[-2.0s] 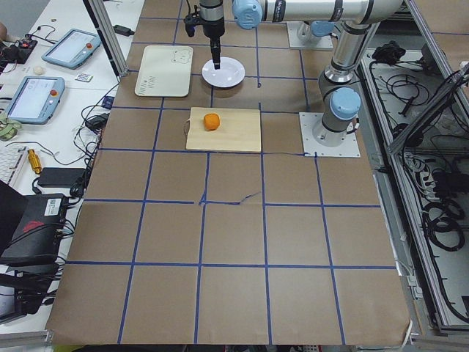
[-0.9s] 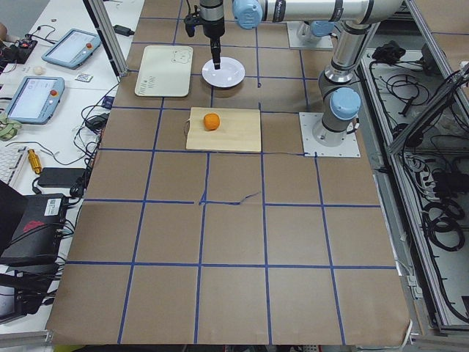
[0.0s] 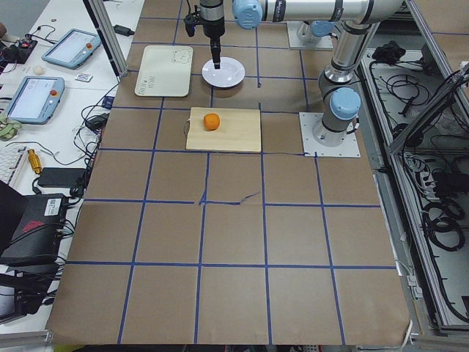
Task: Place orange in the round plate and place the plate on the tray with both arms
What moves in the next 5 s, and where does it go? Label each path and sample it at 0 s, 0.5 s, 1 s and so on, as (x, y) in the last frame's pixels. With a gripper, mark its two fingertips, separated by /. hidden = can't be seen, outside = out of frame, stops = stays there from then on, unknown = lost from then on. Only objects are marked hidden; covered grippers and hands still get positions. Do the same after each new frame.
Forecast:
orange: (212, 122) (212, 122) (212, 122) (212, 122) (212, 122) (211, 122) (210, 122) (207, 119) (193, 97) (200, 74) hidden
robot's left gripper: (218, 69)/(217, 55) (218, 69)/(217, 55) (218, 71)/(216, 57) (208, 87)/(206, 73) (211, 114)/(207, 99) (215, 127)/(210, 112) (214, 131)/(209, 116) (207, 128)/(203, 116) (194, 107)/(190, 95) (202, 83)/(197, 71) (216, 72)/(210, 61)

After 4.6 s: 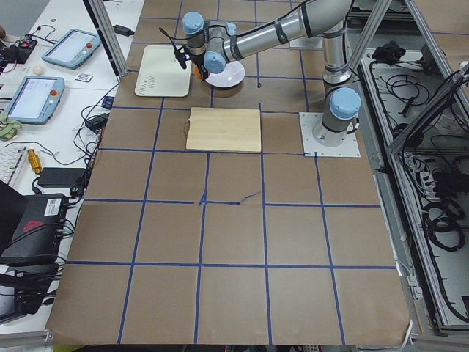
orange: (202, 71) hidden hidden (224, 76) stops
robot's left gripper: (204, 80)/(198, 69) (217, 72)/(211, 61) (222, 71)/(215, 61) (212, 65)/(203, 51) (198, 74)/(192, 58) (202, 74)/(198, 58) (211, 73)/(206, 58) (221, 70)/(218, 55) stops
robot's right gripper: outside outside outside outside (214, 3)/outside (213, 31)/(217, 26) (217, 55)/(222, 50) (219, 64)/(223, 59) (222, 67)/(226, 63) (226, 70)/(228, 67) (227, 70)/(227, 69)

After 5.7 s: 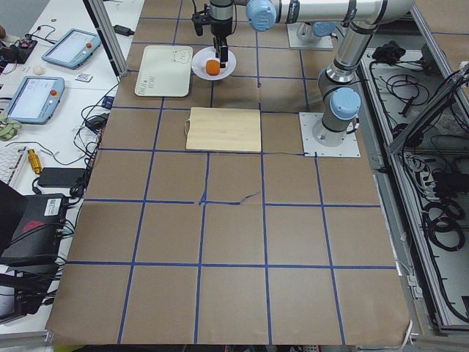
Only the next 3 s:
orange: (213, 67) (188, 64) (163, 60) (158, 64) stops
white round plate: (213, 63) (190, 60) (166, 57) (161, 61) stops
robot's right gripper: (217, 58)/(218, 57) (196, 43)/(196, 43) (167, 49)/(167, 49) (168, 55)/(170, 55) (167, 42)/(171, 40) (185, 7)/outside outside

